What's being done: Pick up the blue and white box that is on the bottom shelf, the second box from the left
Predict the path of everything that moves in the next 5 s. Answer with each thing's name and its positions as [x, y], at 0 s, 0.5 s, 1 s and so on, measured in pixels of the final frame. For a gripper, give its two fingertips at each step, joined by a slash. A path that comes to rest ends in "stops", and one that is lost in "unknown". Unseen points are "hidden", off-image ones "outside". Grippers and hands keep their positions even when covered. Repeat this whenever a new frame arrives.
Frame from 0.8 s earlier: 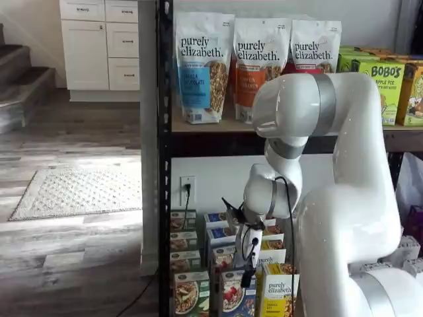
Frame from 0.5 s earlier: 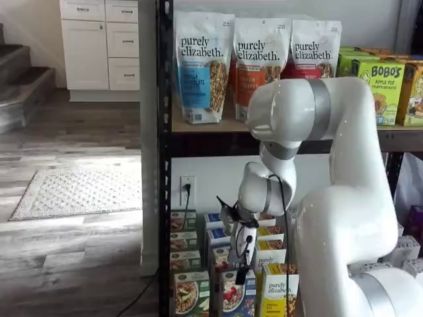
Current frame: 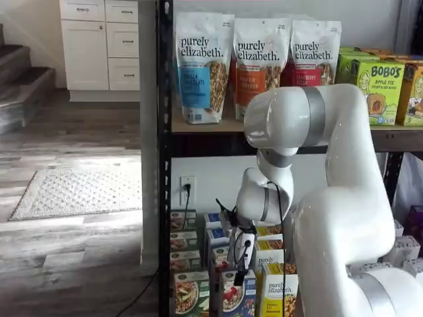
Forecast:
blue and white oatmeal box: [237, 297] [237, 297] [237, 297] [237, 297] [237, 297] [237, 297] [237, 297] [237, 297] [239, 298] [242, 300] [245, 301]
robot gripper: [238, 285]/[241, 277] [241, 286]/[244, 279] [241, 289]/[244, 281] [241, 292]/[243, 283] [240, 296]/[242, 288] [238, 297]/[240, 289] [237, 297]/[239, 289] [237, 295]/[239, 288] [238, 296]/[240, 289] [241, 297]/[243, 290] [244, 299]/[246, 291]

